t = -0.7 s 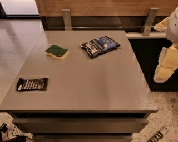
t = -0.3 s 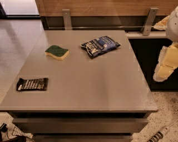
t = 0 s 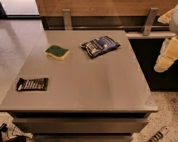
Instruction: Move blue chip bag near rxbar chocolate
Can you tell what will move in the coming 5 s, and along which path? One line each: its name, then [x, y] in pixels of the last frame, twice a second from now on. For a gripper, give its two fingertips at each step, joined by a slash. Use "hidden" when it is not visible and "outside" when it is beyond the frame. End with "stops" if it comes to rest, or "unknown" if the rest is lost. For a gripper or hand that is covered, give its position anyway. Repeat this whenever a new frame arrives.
blue chip bag: [100, 46] [100, 46] [100, 46] [100, 46] [100, 46] [100, 46] [100, 46] [100, 46] [100, 45] [100, 43] [100, 42]
robot gripper: [159, 71]/[157, 66] [147, 51]/[146, 48] [137, 43]/[136, 39] [128, 39]/[127, 36] [118, 39]/[118, 36] [107, 42]/[108, 37] [102, 46]/[103, 40] [97, 51]/[99, 44] [95, 52]/[97, 45] [95, 50]/[97, 46] [96, 49]/[97, 45]

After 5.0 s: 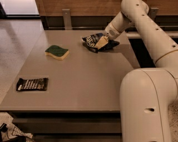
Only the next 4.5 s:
blue chip bag: [100, 42] [100, 42] [98, 43] [96, 44] [94, 45] [82, 56] [70, 67] [63, 76] [64, 80] [65, 84]
robot gripper: [96, 49]/[97, 45] [96, 49]/[97, 45] [94, 50]/[96, 46] [92, 52]/[93, 48] [89, 54]/[90, 49] [80, 66]/[82, 61] [71, 78]/[73, 72] [65, 87]/[67, 80] [66, 89]/[68, 81] [66, 92]/[69, 82]

